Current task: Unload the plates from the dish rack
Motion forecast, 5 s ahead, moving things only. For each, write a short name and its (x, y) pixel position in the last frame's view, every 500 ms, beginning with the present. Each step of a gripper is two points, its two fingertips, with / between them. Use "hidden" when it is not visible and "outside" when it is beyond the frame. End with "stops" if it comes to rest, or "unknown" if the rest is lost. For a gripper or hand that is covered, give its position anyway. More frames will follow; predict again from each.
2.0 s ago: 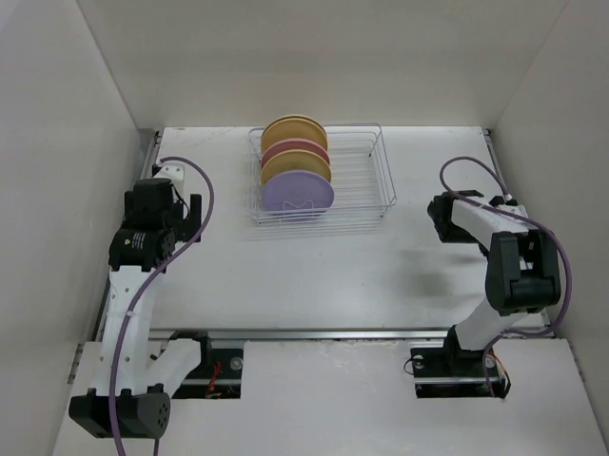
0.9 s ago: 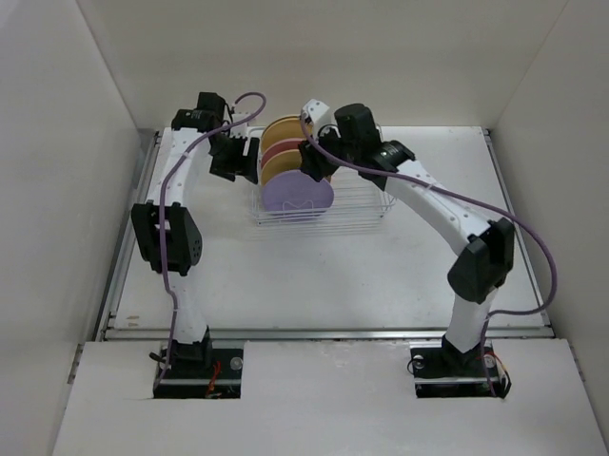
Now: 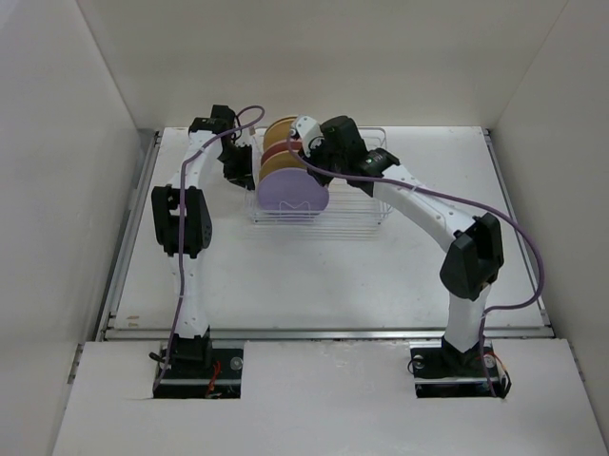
purple plate: (292, 193) (294, 195) (294, 186) (297, 162) (282, 250) (273, 279) (269, 284) stops
small teal patterned plate: hidden hidden hidden (295, 192) (295, 192) (295, 192) (295, 192) (297, 192) (295, 192) (295, 193) (290, 181)
robot's left gripper: (253, 189)/(256, 188) (253, 188)/(256, 187) (253, 187)/(256, 186) (253, 186)/(256, 186) (233, 155)/(259, 158) (239, 164)/(259, 168) (233, 171)/(253, 179) (242, 196)/(262, 205) (241, 195)/(251, 196) (252, 202)/(254, 202) (251, 199)/(253, 199)
robot's right gripper: (310, 170)/(310, 170) (304, 178)/(313, 166) (313, 168)/(313, 167) (331, 143)/(331, 142) (307, 242)/(308, 241) (291, 265)/(304, 256) (279, 186)/(295, 177) (295, 193)/(313, 182) (299, 176)/(317, 164) (301, 188)/(312, 181) (305, 177)/(306, 176)

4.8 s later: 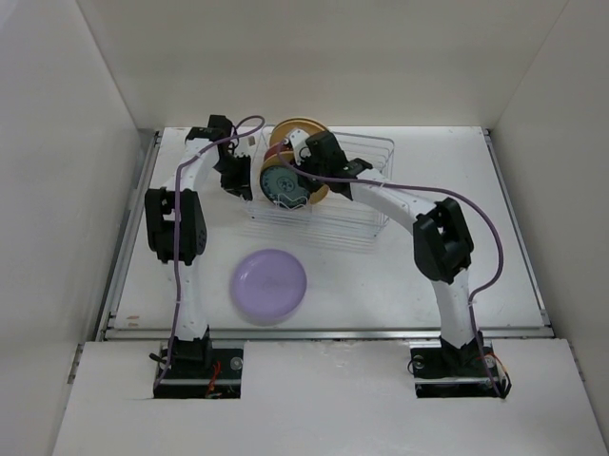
small teal patterned plate: (285, 187) (300, 165) (334, 241) (346, 273) (348, 279) stops
plain yellow plate: (295, 179) (297, 180) (297, 176) (297, 176) (296, 176) (298, 170) (300, 160) (304, 150) (281, 185) (272, 267) (265, 281)
robot's left gripper: (250, 199)/(253, 199) (253, 200)/(257, 199) (254, 203)/(258, 201) (243, 186)/(259, 187) (262, 154)/(276, 161) (266, 164)/(269, 166) (266, 162)/(269, 163) (268, 150)/(271, 151) (246, 163)/(249, 165) (246, 254)/(248, 258) (243, 243)/(250, 256)
robot's right gripper: (302, 181)/(302, 181) (317, 164)/(318, 163) (352, 242)/(353, 241) (354, 278)/(374, 280) (380, 175)/(413, 184) (385, 179)/(413, 185) (380, 181)/(401, 185) (379, 183)/(398, 187) (381, 172)/(405, 177) (366, 166)/(392, 168) (332, 169)/(351, 163)

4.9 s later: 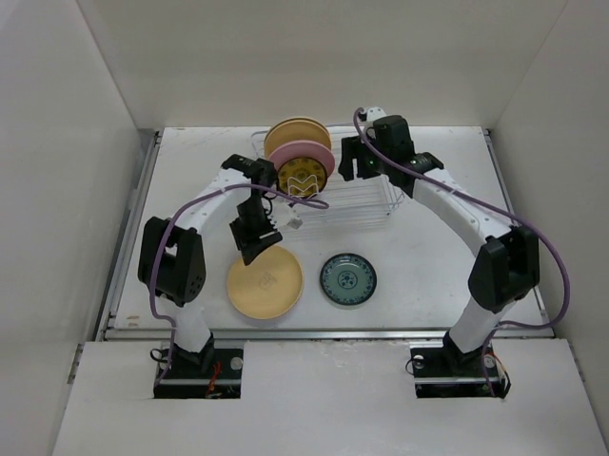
small brown and gold patterned plate: (302, 178) (302, 178) (296, 172) (295, 166) (300, 160) (290, 151) (328, 235) (346, 275) stops
pink plate: (301, 163) (301, 163) (299, 161) (299, 162) (301, 166) (299, 163) (301, 161) (303, 161) (305, 159) (307, 156) (305, 144)
robot's left gripper: (242, 250)/(248, 263) (242, 191)/(259, 197) (258, 199)/(263, 200) (256, 194)/(259, 193) (259, 193)/(262, 193) (261, 194)/(264, 194) (257, 186)/(266, 183) (254, 168)/(272, 174) (272, 150)/(288, 161) (275, 152)/(277, 154) (271, 140)/(274, 141)
robot's right gripper: (340, 169)/(362, 164) (311, 170)/(321, 165) (310, 164)/(324, 158) (313, 167)/(314, 166) (324, 158)/(325, 158) (318, 152)/(318, 152) (357, 236)/(358, 236) (356, 277)/(374, 278) (357, 223)/(381, 224) (384, 171)/(412, 178) (378, 182)/(403, 188)

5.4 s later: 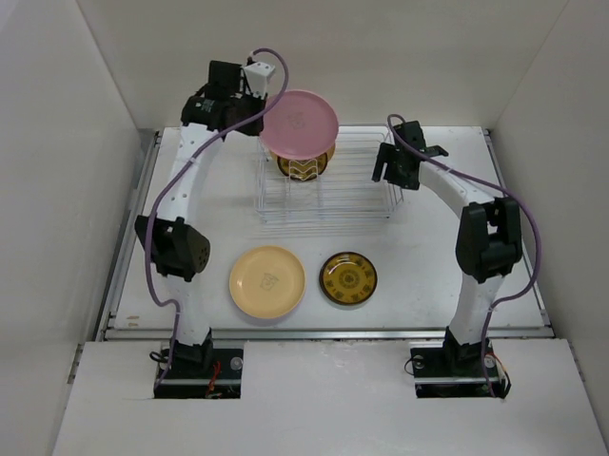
pink plate: (299, 124) (263, 219) (264, 265) (267, 281) stops
small brown and gold patterned plate: (303, 160) (303, 160) (303, 160) (303, 160) (301, 158) (293, 151) (298, 152) (324, 207) (340, 252) (348, 277) (348, 277)
white wire dish rack: (327, 177) (327, 177) (327, 177) (327, 177) (325, 178) (319, 181) (317, 169) (313, 172) stops
robot's left gripper: (259, 126)/(262, 127) (232, 209)/(233, 212) (233, 244)/(236, 250) (239, 200)/(250, 209) (253, 193)/(265, 194) (258, 193)/(260, 192) (254, 190)/(256, 189) (250, 186)/(253, 186) (253, 191)/(258, 190) (245, 167)/(262, 168) (267, 123)/(279, 131)
robot's right gripper: (378, 180)/(403, 186) (354, 142)/(375, 140) (307, 141)/(320, 137) (305, 149)/(322, 143) (317, 150)/(318, 150) (318, 147)/(318, 147) (314, 144)/(314, 144) (354, 228)/(354, 228) (362, 267)/(377, 267) (363, 180)/(390, 182) (374, 170)/(400, 175)

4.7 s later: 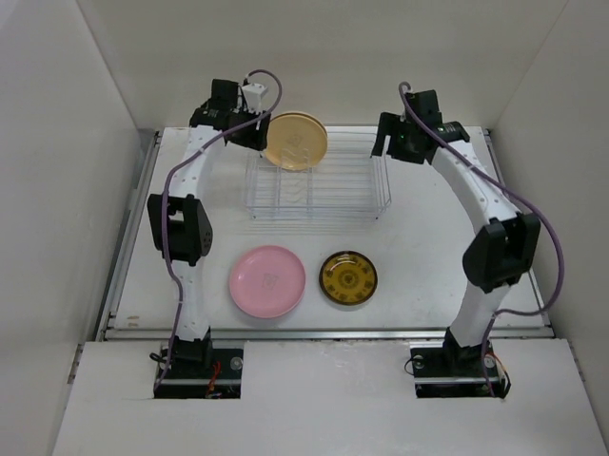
plain yellow plate: (294, 142) (294, 142) (297, 139) (296, 129) (292, 126) (269, 140) (260, 225) (266, 268) (267, 277) stops
robot's left gripper: (248, 139)/(266, 145) (267, 124)/(278, 130) (267, 129)/(269, 130) (264, 125)/(267, 127) (260, 112)/(263, 113) (236, 117)/(238, 118) (234, 201)/(236, 203) (242, 244)/(243, 246) (243, 234)/(251, 243) (227, 172)/(252, 177) (251, 192)/(254, 192)
robot's right gripper: (374, 153)/(401, 158) (373, 165)/(398, 170) (372, 173)/(396, 178) (371, 177)/(390, 181) (372, 178)/(390, 182) (373, 170)/(392, 174) (349, 127)/(372, 127) (311, 144)/(329, 140) (309, 135)/(320, 133) (309, 125)/(325, 119) (314, 130)/(318, 129)

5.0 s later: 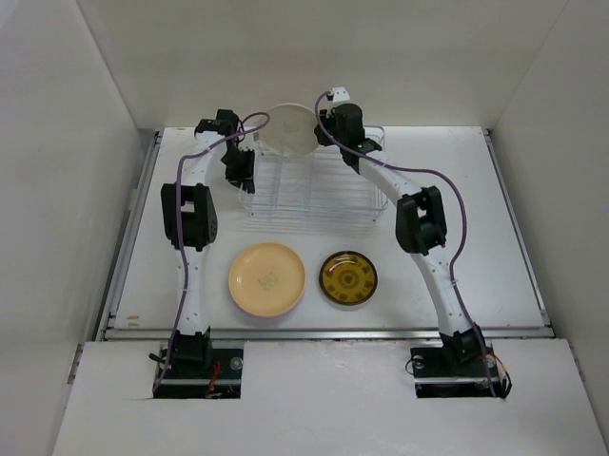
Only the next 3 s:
cream plate: (290, 130) (296, 129) (289, 86) (301, 156) (276, 257) (266, 278) (265, 278)
robot's left gripper: (251, 192)/(254, 192) (253, 194)/(255, 194) (252, 193)/(254, 192) (250, 192)/(253, 192) (250, 192)/(253, 192) (235, 175)/(257, 173) (141, 141)/(184, 137)
robot's right gripper: (315, 130)/(317, 130) (323, 131)/(324, 131) (318, 97)/(319, 97) (329, 159)/(330, 159) (303, 260)/(312, 252) (307, 226)/(328, 214) (477, 157)/(513, 178)

